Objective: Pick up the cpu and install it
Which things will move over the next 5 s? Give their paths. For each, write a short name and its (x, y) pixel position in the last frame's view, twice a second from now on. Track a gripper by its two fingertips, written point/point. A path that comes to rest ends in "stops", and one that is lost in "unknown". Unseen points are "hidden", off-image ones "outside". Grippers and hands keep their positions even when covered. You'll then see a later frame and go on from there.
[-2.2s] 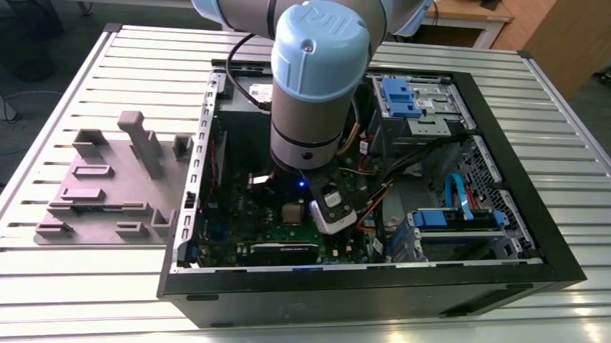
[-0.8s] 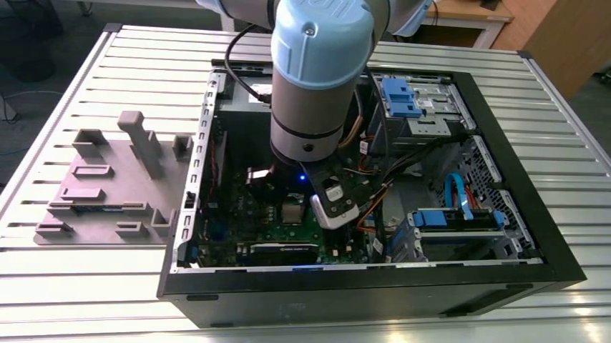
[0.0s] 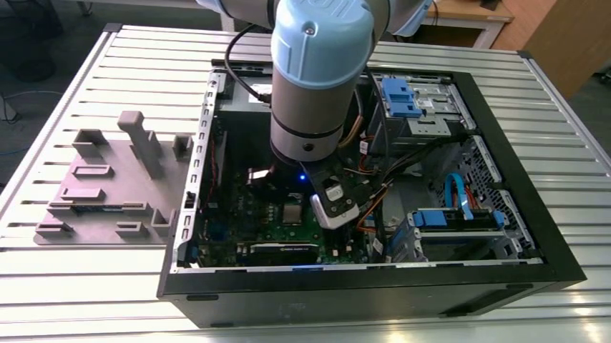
gripper: (308, 215)/(285, 215) (301, 215)/(292, 215) (297, 215)/(296, 215) (296, 215)/(296, 215) (294, 215)/(294, 215) (295, 216)/(295, 216) stops

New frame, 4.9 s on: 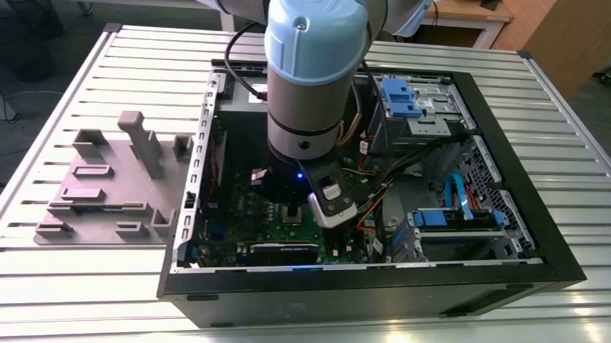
gripper: (297, 214)/(297, 214) (304, 214)/(303, 214) (308, 214)/(308, 214) (310, 213)/(310, 213) (313, 212)/(313, 212) (318, 210)/(317, 210) (318, 210)/(318, 210) stops

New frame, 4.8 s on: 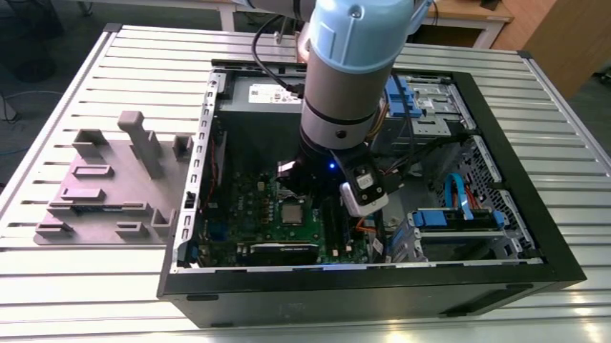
gripper: (320, 207)/(319, 207) (320, 204)/(320, 204) (320, 204)/(320, 204) (320, 204)/(319, 204) (319, 204)/(319, 204) (319, 204)/(319, 204) (319, 199)/(319, 199) (319, 195)/(319, 195) stops

